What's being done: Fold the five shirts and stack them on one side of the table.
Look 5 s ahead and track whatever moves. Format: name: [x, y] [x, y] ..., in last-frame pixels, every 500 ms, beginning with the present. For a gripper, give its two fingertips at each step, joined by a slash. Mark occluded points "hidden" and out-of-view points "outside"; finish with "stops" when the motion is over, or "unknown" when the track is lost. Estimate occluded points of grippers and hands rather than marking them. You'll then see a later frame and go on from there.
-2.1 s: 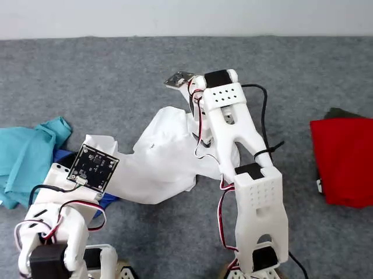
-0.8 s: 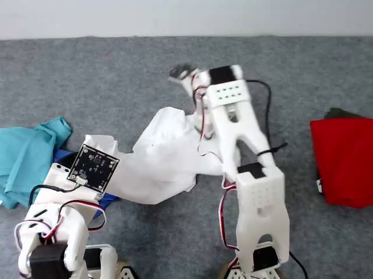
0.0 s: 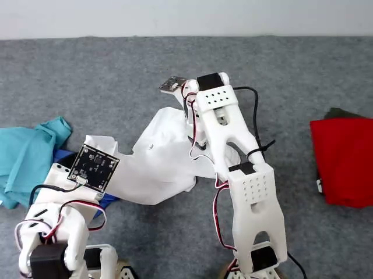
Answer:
white printed T-shirt: [164, 158] [164, 158] [165, 158] [168, 135] [164, 110] [173, 91] [170, 131] [190, 140] [205, 135] [206, 125] [204, 139]
left gripper: [85, 152]/[89, 155] [85, 152]/[89, 155] [86, 153]/[90, 156] [69, 131]/[76, 134] [32, 85]/[43, 83] [5, 31]/[8, 34] [0, 83]/[1, 88] [60, 46]/[68, 52] [108, 39]/[114, 44] [121, 28]/[127, 33] [128, 62]/[133, 65]
right gripper: [188, 137]/[205, 146] [187, 132]/[204, 141] [204, 129]/[209, 133] [248, 96]/[252, 99] [277, 68]/[283, 68] [337, 44]/[344, 43] [367, 88]/[369, 90] [327, 93]/[331, 93] [302, 78]/[307, 78] [294, 63]/[299, 63] [289, 86]/[294, 87]

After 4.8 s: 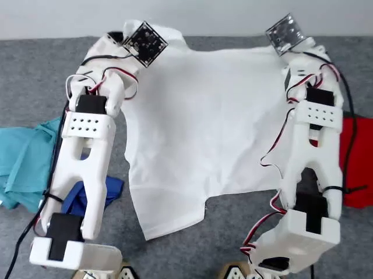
white printed T-shirt: [204, 127] [203, 158] [204, 167] [203, 169] [203, 171] [202, 172] [202, 172] [206, 167] stops
left gripper: [123, 33]/[128, 37] [135, 105]/[139, 108] [139, 157]/[143, 160] [131, 169]/[140, 176] [124, 182]/[136, 191] [114, 177]/[129, 189] [102, 161]/[118, 169] [101, 161]/[115, 167] [104, 162]/[117, 168] stops
right gripper: [288, 66]/[293, 66] [291, 116]/[295, 118] [296, 148]/[301, 150] [298, 152]/[306, 156] [300, 156]/[312, 161] [298, 152]/[313, 161] [279, 146]/[300, 159] [280, 144]/[304, 153] [284, 129]/[304, 139] [284, 130]/[305, 141] [285, 132]/[305, 143]

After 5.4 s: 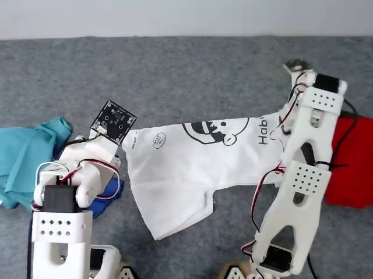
left gripper: [105, 163]/[117, 169] [105, 164]/[117, 169] [105, 164]/[117, 170] [105, 164]/[117, 170] [105, 164]/[117, 170] [104, 162]/[116, 168] [100, 157]/[113, 163] [95, 151]/[108, 157] [76, 158]/[90, 162] [54, 173]/[68, 176] [54, 188]/[68, 190]
right gripper: [285, 133]/[306, 145] [280, 129]/[302, 143] [280, 129]/[302, 144] [284, 129]/[304, 144] [290, 127]/[308, 144] [285, 132]/[303, 145] [283, 130]/[301, 143] [282, 128]/[299, 139] [273, 143]/[290, 154] [260, 168]/[277, 179] [250, 184]/[266, 195]

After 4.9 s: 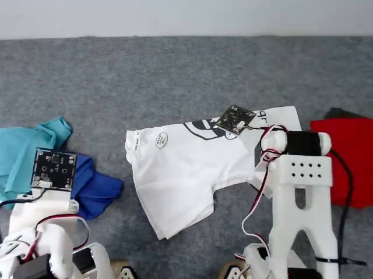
right gripper: [254, 183]/[270, 194] [234, 189]/[248, 201] [211, 200]/[223, 212] [185, 217]/[194, 228] [174, 224]/[181, 234] [169, 224]/[174, 229] [170, 207]/[174, 210] [169, 177]/[174, 180] [169, 145]/[173, 148] [162, 157]/[177, 162] [176, 156]/[193, 164]

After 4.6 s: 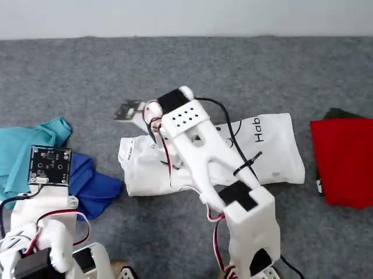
white printed T-shirt: [212, 157] [212, 157] [212, 157] [212, 157] [212, 157] [212, 157] [212, 157] [212, 157] [199, 158] [179, 160] [172, 161]
left gripper: [52, 185]/[66, 187] [52, 185]/[66, 187] [52, 185]/[66, 187] [52, 185]/[66, 187] [47, 185]/[61, 186] stops
right gripper: [161, 162]/[178, 167] [180, 154]/[196, 163] [171, 149]/[188, 157] [162, 143]/[179, 152] [200, 137]/[217, 143] [253, 141]/[279, 144] [268, 151]/[299, 149] [269, 153]/[296, 152] [238, 147]/[254, 149] [185, 145]/[189, 148] [156, 156]/[161, 160]

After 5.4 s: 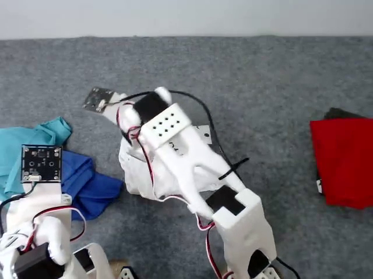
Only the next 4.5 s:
right gripper: [147, 157]/[153, 162] [163, 166]/[178, 173] [138, 186]/[149, 192] [148, 181]/[159, 185] [133, 178]/[145, 185] [135, 153]/[148, 163] [140, 146]/[152, 155] [141, 151]/[153, 160] [141, 157]/[154, 165] [160, 163]/[173, 169]

